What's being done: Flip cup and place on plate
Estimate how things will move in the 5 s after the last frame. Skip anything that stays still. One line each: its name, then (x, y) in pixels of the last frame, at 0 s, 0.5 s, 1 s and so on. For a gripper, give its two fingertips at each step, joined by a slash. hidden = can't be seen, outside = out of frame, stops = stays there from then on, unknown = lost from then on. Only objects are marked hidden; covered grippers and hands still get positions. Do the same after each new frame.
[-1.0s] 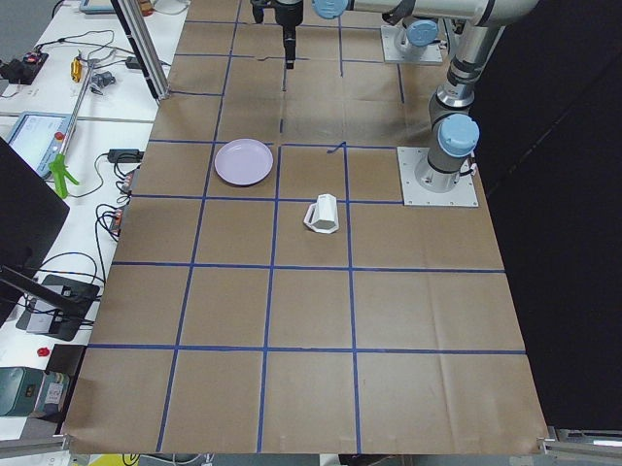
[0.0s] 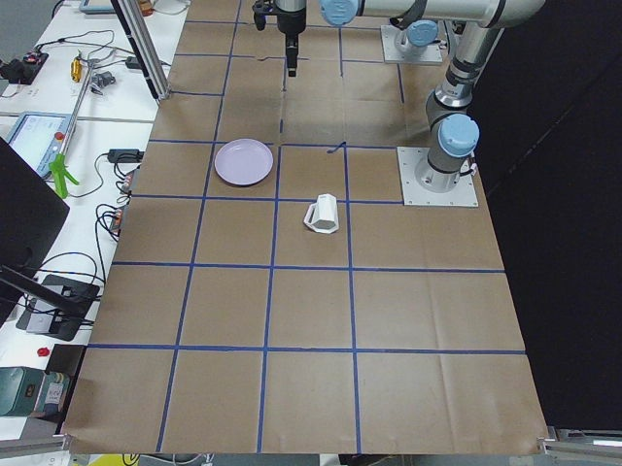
robot's left gripper: (293, 78)/(293, 59) (304, 110)/(306, 88) (327, 160)/(331, 134) (341, 197)/(347, 167) (331, 215)/(338, 184) (329, 233)/(335, 205) (330, 236)/(336, 213) (329, 228)/(335, 207) (330, 223)/(335, 206) (332, 216)/(333, 211) (329, 203)/(329, 201)

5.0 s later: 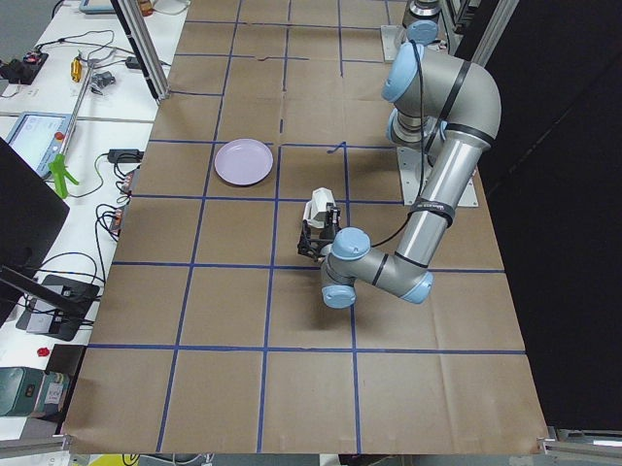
white faceted cup: (320, 207) (316, 172) (306, 141) (281, 119) (260, 101) (243, 103) (240, 132) (239, 149) (242, 152) stops
robot's left gripper: (329, 204)/(330, 202) (326, 170)/(327, 168) (312, 131)/(312, 129) (288, 102)/(288, 100) (267, 79)/(268, 77) (250, 93)/(251, 92) (246, 124)/(246, 123) (249, 141)/(250, 140) (245, 145)/(249, 137) (253, 121)/(260, 103) (284, 79)/(287, 60)

